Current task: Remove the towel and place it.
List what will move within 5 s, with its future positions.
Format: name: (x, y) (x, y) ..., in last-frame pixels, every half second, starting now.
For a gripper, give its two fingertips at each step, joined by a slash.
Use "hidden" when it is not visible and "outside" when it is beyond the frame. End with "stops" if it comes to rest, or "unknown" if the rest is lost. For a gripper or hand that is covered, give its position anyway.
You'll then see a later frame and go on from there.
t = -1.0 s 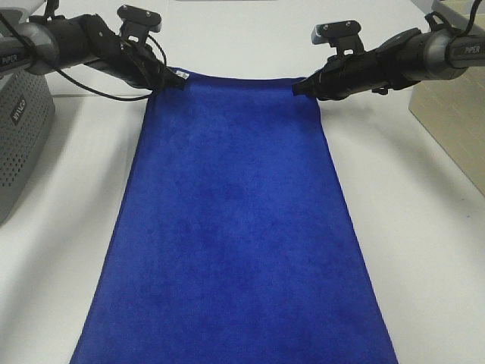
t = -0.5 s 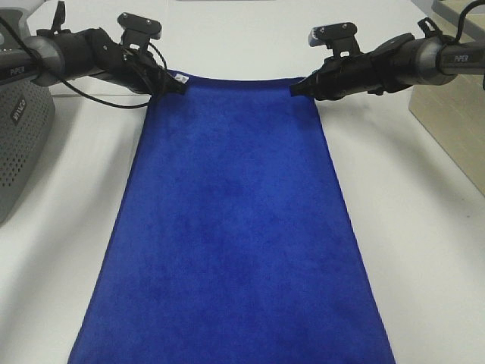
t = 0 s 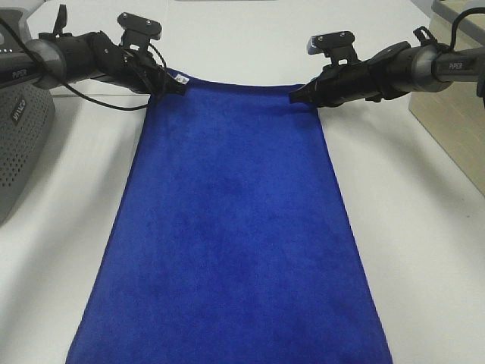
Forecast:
left gripper: (186, 88)/(183, 94) (173, 89)/(159, 90) (160, 91)/(134, 86) (144, 77)/(104, 68) (120, 21)/(65, 15) outside outside outside outside outside outside
right gripper: (289, 95)/(293, 102) (301, 99)/(313, 102) (313, 102)/(334, 102) (333, 90)/(366, 86) (372, 33)/(425, 27) outside outside outside outside outside outside

